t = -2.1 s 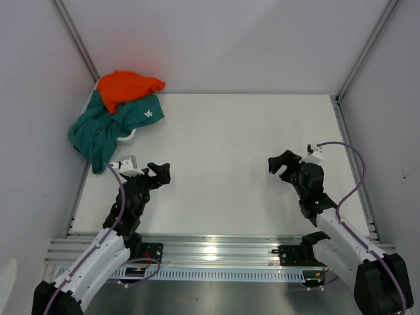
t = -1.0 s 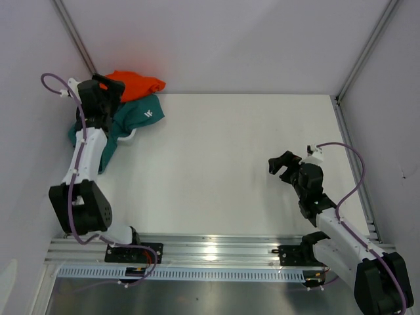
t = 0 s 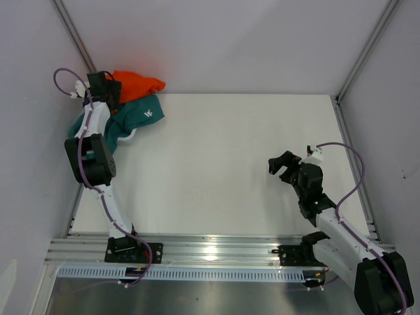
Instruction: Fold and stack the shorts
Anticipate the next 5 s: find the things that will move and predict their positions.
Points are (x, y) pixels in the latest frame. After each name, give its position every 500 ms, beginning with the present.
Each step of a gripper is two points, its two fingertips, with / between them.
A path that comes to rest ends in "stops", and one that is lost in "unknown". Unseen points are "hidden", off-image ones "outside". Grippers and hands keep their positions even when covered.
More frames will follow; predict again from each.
orange shorts: (126, 87) (135, 76) (152, 63) (178, 151) (207, 166) (214, 171) (212, 181) (198, 181) (198, 181) (197, 182) (197, 190)
robot's left gripper: (118, 102)/(119, 87) (119, 87)/(119, 87) (137, 27)/(137, 27) (160, 114)/(160, 114) (192, 153)/(192, 153) (214, 166)/(214, 166) (205, 129)/(218, 115) (187, 145)/(202, 130) (169, 144)/(186, 132) (162, 148)/(181, 137) (169, 148)/(189, 140)
robot's right gripper: (270, 160)/(287, 167) (270, 160)/(287, 167) (268, 160)/(286, 165) (275, 157)/(293, 163) (267, 167)/(284, 171) (262, 170)/(279, 172) (262, 169)/(280, 171) (249, 178)/(265, 179) (218, 199)/(230, 199) (213, 200)/(221, 200) (216, 206)/(216, 206)

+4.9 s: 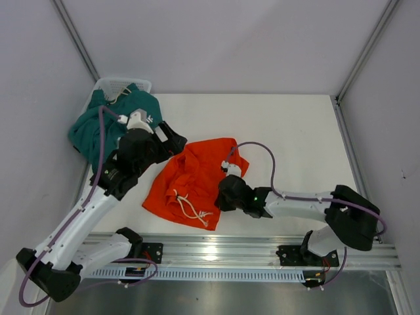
orange shorts: (196, 184) (207, 193) (220, 191) (240, 172) (243, 173) (245, 173) (245, 173) (247, 171) (228, 148) (240, 163) (251, 182)
robot's left gripper: (165, 148)/(185, 139) (205, 142)/(227, 141) (185, 133)/(207, 133) (188, 179)/(208, 184) (188, 173)/(206, 176) (199, 176)/(212, 181) (203, 185)/(213, 188) (216, 180)/(216, 180) (190, 119)/(190, 119) (152, 137)/(152, 137) (205, 128)/(205, 128)
robot's right gripper: (216, 203)/(216, 203) (234, 230)/(234, 230) (238, 161)/(238, 161) (239, 143)/(239, 143) (249, 143)/(249, 143) (252, 144)/(252, 144) (254, 144)/(254, 144) (255, 143)/(255, 143) (262, 115)/(262, 115) (317, 131)/(317, 131) (264, 92)/(267, 96)

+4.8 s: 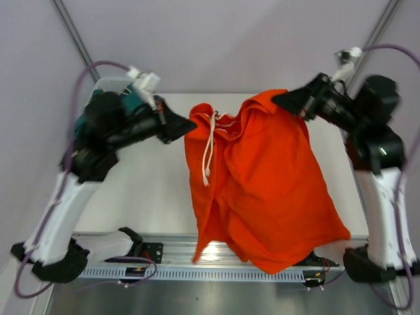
orange shorts: (259, 185) (232, 174) (224, 169) (225, 168) (225, 169) (225, 170) (224, 168) (223, 164) (222, 160) (218, 156) (217, 157)
robot's left gripper: (198, 123)/(198, 123) (198, 127)/(198, 127) (185, 124)/(185, 124) (184, 126)/(184, 126) (184, 126)/(184, 126) (183, 126)/(183, 126) (172, 140)/(172, 140) (161, 129)/(161, 129) (159, 123)/(159, 123) (151, 122)/(151, 122) (149, 144)/(149, 144)
robot's right gripper: (273, 96)/(273, 96) (247, 106)/(262, 113) (198, 204)/(213, 195) (177, 238)/(188, 229) (167, 241)/(178, 234) (187, 238)/(187, 238) (202, 240)/(202, 240) (267, 172)/(267, 172) (267, 154)/(267, 154) (276, 140)/(276, 140) (268, 124)/(268, 124)

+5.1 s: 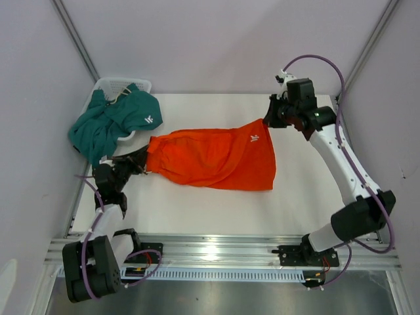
robot's left gripper: (148, 146)/(148, 146) (139, 155)/(139, 154) (143, 143)/(132, 126) (138, 142)/(143, 124) (129, 144)/(140, 127) (132, 144)/(145, 128) (132, 144)/(145, 128) (136, 145)/(149, 130) (141, 144)/(154, 131) (141, 144)/(155, 132) (141, 148)/(156, 136)
robot's right gripper: (265, 121)/(265, 121) (257, 108)/(257, 108) (255, 114)/(269, 117) (263, 136)/(273, 139) (266, 167)/(275, 170) (264, 167)/(269, 168) (265, 164)/(265, 164) (273, 181)/(277, 182) (265, 147)/(274, 150) (260, 132)/(267, 134) (260, 131)/(266, 133)

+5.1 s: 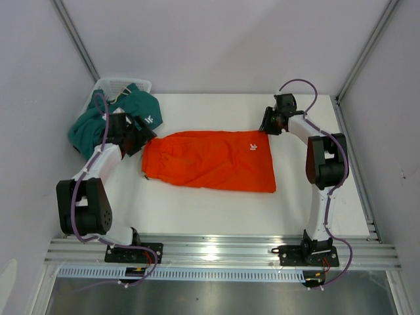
orange shorts: (212, 160) (212, 160) (212, 160) (212, 160) (212, 160) (214, 158) (217, 154) stops
robot's left gripper: (141, 147)/(156, 136) (146, 150)/(156, 142) (148, 152)/(156, 145) (146, 146)/(153, 141) (152, 144)/(152, 143) (152, 136)/(152, 136) (154, 128)/(154, 128) (152, 131)/(161, 122) (147, 136)/(159, 126) (146, 163)/(158, 152) (146, 167)/(158, 156)
robot's right gripper: (260, 131)/(266, 132) (262, 128)/(262, 128) (261, 128)/(261, 128) (261, 127)/(261, 127) (260, 127)/(260, 127) (269, 128)/(269, 128) (276, 122)/(276, 122) (272, 123)/(280, 128) (253, 119)/(262, 122) (196, 149)/(200, 149) (173, 153)/(175, 154)

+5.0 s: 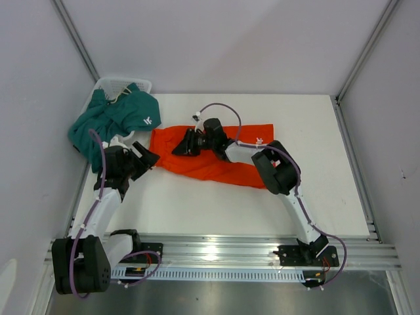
orange shorts: (218, 154) (227, 155) (235, 156) (235, 156) (235, 156) (235, 156) (235, 156) (240, 168) (240, 178) (238, 181) (235, 182)
robot's left gripper: (146, 167)/(158, 156) (146, 168)/(158, 157) (162, 182)/(173, 173) (168, 184)/(179, 174) (177, 188)/(186, 178) (181, 191)/(189, 180) (183, 181)/(190, 170) (178, 176)/(186, 166) (177, 173)/(181, 170) (179, 173)/(182, 171) (172, 166)/(176, 165)
robot's right gripper: (173, 153)/(175, 154) (181, 167)/(183, 168) (201, 175)/(204, 176) (198, 174)/(202, 175) (190, 162)/(196, 162) (190, 168)/(192, 168) (191, 168)/(193, 169) (192, 171)/(193, 171) (192, 172)/(194, 172) (196, 174)/(198, 175) (220, 172)/(223, 173)

